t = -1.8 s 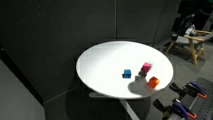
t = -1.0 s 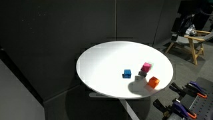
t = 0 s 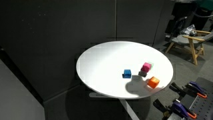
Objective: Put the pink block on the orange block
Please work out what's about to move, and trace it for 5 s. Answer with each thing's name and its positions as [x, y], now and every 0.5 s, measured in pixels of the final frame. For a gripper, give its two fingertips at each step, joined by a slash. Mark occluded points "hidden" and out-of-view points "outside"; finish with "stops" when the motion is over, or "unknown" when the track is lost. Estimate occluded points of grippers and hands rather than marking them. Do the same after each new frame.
gripper: [175, 37]/[168, 42] [165, 39]/[158, 43] [158, 40]/[151, 44] [153, 44]/[146, 48] [152, 47]/[144, 50] [153, 51]/[145, 55] [153, 52]/[145, 55] [153, 53]/[146, 58] [153, 56]/[146, 60] [150, 58]/[145, 63] [149, 60]/[144, 65]

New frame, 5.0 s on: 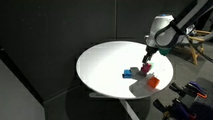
pink block: [146, 67] [146, 67] [146, 67] [146, 67] [146, 67] [146, 67] [147, 68] [148, 66] [152, 64] [158, 64] [161, 67]
gripper: [149, 60]/[144, 65] [149, 61]/[145, 66] [150, 62]/[146, 67] [150, 63]/[145, 68] [148, 62]/[143, 67] [146, 65]/[143, 68] [147, 65]/[144, 68] [148, 64]/[144, 67] [151, 61]/[148, 64] [158, 61]/[155, 65] [161, 64]/[157, 68]

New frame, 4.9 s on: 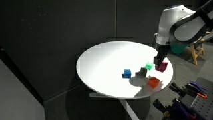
pink block: [162, 66] [160, 70] [157, 73] [156, 75] [155, 76] stops
gripper: [161, 64]/[157, 67] [158, 68]/[155, 71] [157, 70]/[153, 74] [155, 71]/[152, 75] [154, 73]/[151, 76] [155, 73]/[151, 77] [156, 72]/[151, 78] [155, 70]/[150, 76] [157, 66]/[151, 72] [158, 59]/[152, 63] [158, 51]/[151, 55]

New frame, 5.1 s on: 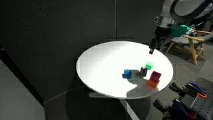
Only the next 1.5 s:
gripper: [158, 50]/[151, 54] [162, 47]/[156, 51] [167, 45]/[159, 49] [167, 46]/[160, 50]

